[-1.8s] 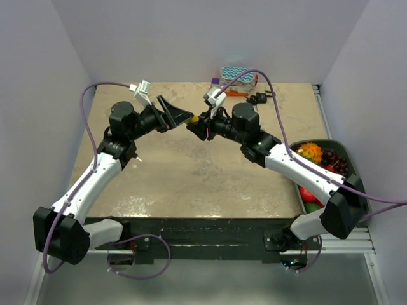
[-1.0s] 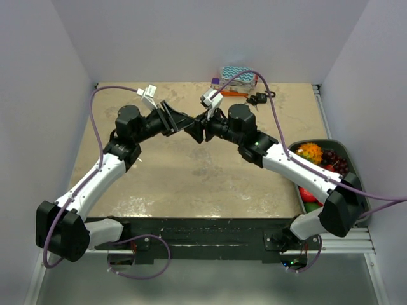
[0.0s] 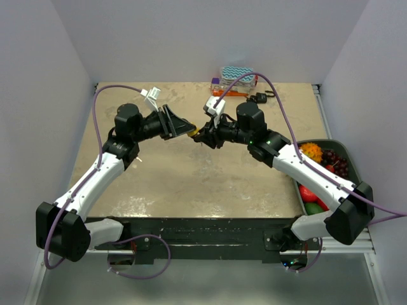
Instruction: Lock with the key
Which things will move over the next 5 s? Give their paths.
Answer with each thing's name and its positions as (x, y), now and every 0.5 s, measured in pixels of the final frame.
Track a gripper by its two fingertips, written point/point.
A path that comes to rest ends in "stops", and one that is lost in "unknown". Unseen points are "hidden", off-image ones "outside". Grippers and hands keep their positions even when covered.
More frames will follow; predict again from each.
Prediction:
yellow padlock: (191, 130) (190, 129) (165, 110) (141, 134) (139, 141) (143, 144) (150, 146) (155, 143) (156, 152) (156, 156) (157, 158)
small silver keys: (201, 141) (200, 139) (196, 144) (173, 161) (166, 159) (169, 158) (172, 158) stops
robot's left gripper: (190, 128)/(195, 126) (187, 126)/(192, 123) (161, 106)/(167, 103) (137, 133)/(146, 131) (136, 138)/(144, 137) (138, 145)/(146, 144) (150, 143)/(155, 142) (157, 143)/(158, 141) (158, 152)/(159, 150) (159, 156)/(159, 153) (159, 157)/(159, 154)
robot's right gripper: (196, 137)/(199, 132) (197, 134)/(197, 134) (197, 142)/(197, 142) (171, 159)/(171, 159) (166, 158)/(166, 158) (166, 156)/(173, 151) (168, 152)/(177, 137) (177, 159)/(181, 131) (168, 178)/(167, 150) (165, 179)/(163, 155) (162, 172)/(162, 153)

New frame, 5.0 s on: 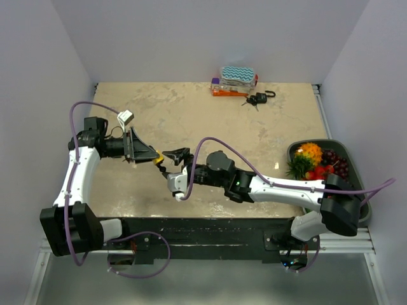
robot's left gripper: (159, 157)/(159, 154) (159, 160)/(159, 157) (158, 159)/(159, 157) (159, 161)/(159, 158) (161, 162)/(161, 159) (161, 163)/(161, 160) (161, 163)/(162, 161) (160, 162)/(162, 160) (159, 160)/(162, 158) (160, 161)/(162, 158) (164, 164)/(165, 161)

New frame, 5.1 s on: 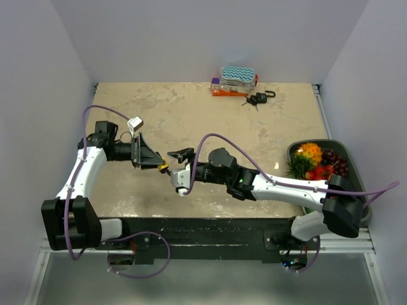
yellow padlock: (162, 165) (162, 166) (161, 166) (159, 164) (155, 162) (151, 159) stops
robot's left gripper: (164, 165)/(165, 162) (164, 166)/(165, 163) (164, 165)/(165, 162) (165, 165)/(165, 163) (155, 153)/(162, 153) (147, 158)/(157, 158) (148, 158)/(158, 158) (150, 159)/(160, 159) (146, 155)/(162, 155) (127, 91)/(149, 97) (117, 103)/(138, 105)
robot's right gripper: (168, 171)/(168, 153) (167, 172)/(166, 156) (163, 171)/(164, 158) (165, 171)/(166, 160) (183, 174)/(185, 148) (204, 165)/(213, 140) (209, 160)/(219, 136) (209, 160)/(220, 137) (211, 152)/(223, 130) (245, 106)/(265, 96) (255, 99)/(273, 96)

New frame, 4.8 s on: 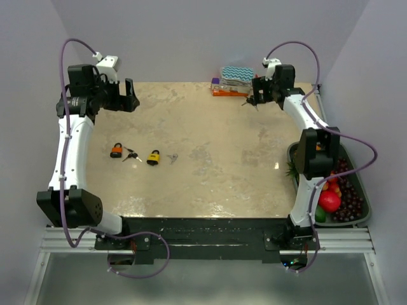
black padlock: (265, 97) (265, 97) (265, 97) (264, 98) (264, 105) (257, 114) (223, 136) (209, 152) (202, 167) (200, 171) (201, 170)
black-headed keys: (251, 102) (251, 102) (251, 102) (249, 102) (249, 108) (243, 122) (221, 156) (216, 172) (214, 185) (214, 189) (214, 189)
robot's left gripper: (116, 98)/(138, 102) (116, 105)/(137, 106) (115, 108)/(136, 108) (114, 108)/(136, 108) (116, 108)/(137, 108) (126, 111)/(145, 112) (146, 127)/(157, 134) (175, 138)/(178, 154) (188, 150)/(185, 167) (192, 158)/(190, 168) (193, 165)/(192, 166)
robot's right gripper: (255, 97)/(274, 93) (254, 104)/(270, 102) (256, 96)/(270, 95) (257, 101)/(268, 100) (260, 106)/(269, 105) (255, 115)/(264, 109) (225, 147)/(226, 136) (215, 165)/(212, 153) (213, 177)/(207, 166) (211, 180)/(205, 170) (211, 180)/(204, 170)

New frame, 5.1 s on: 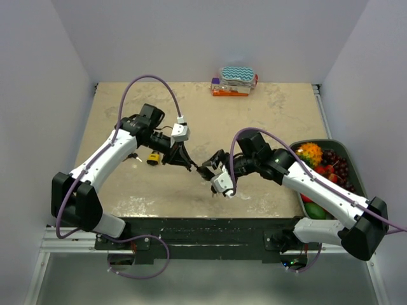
black padlock: (201, 170) (193, 144) (194, 142) (200, 144) (202, 144) (202, 144) (201, 144) (199, 143) (198, 146) (198, 149) (198, 151)
black-headed keys: (214, 189) (204, 158) (205, 156) (214, 158) (220, 155) (216, 156) hidden hidden (225, 161) (225, 164) (220, 163)
robot's left gripper: (192, 164)/(192, 165) (180, 143)/(181, 144) (185, 139)/(185, 139) (190, 141)/(190, 142) (193, 141)/(193, 142) (192, 140)/(192, 141) (192, 141)/(192, 142) (190, 137)/(191, 143) (186, 146)/(187, 151) (186, 148)/(186, 154) (186, 151)/(187, 152)
robot's right gripper: (211, 180)/(203, 165) (223, 159)/(225, 133) (221, 154)/(229, 129) (212, 152)/(218, 126) (207, 161)/(209, 134) (202, 153)/(204, 137) (200, 154)/(202, 139) (200, 153)/(201, 145) (200, 156)/(201, 149) (200, 160)/(201, 152) (200, 164)/(200, 156)

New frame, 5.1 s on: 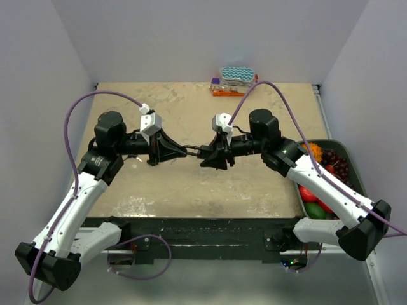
black padlock: (198, 151) (201, 154) (204, 159) (202, 159) (199, 157) (197, 154) (200, 155) (200, 150) stops
black-headed keys: (219, 163) (220, 166) (205, 180) (215, 177) (216, 175) hidden (221, 172) hidden hidden (225, 164) (224, 165)
robot's left gripper: (187, 152)/(187, 152) (194, 155)/(194, 156) (206, 154)/(206, 155) (192, 159)/(192, 160) (191, 158)/(191, 163) (189, 149)/(190, 162) (195, 153)/(195, 155) (194, 146)/(195, 147) (195, 145)/(195, 146) (191, 144)/(192, 151) (190, 149)/(191, 151)
robot's right gripper: (200, 164)/(200, 156) (201, 168)/(201, 160) (196, 175)/(196, 168) (199, 172)/(199, 165) (198, 172)/(198, 165) (196, 168)/(196, 160) (197, 168)/(197, 160) (198, 171)/(198, 147) (200, 154)/(201, 146) (201, 156)/(202, 149) (200, 157)/(201, 150)

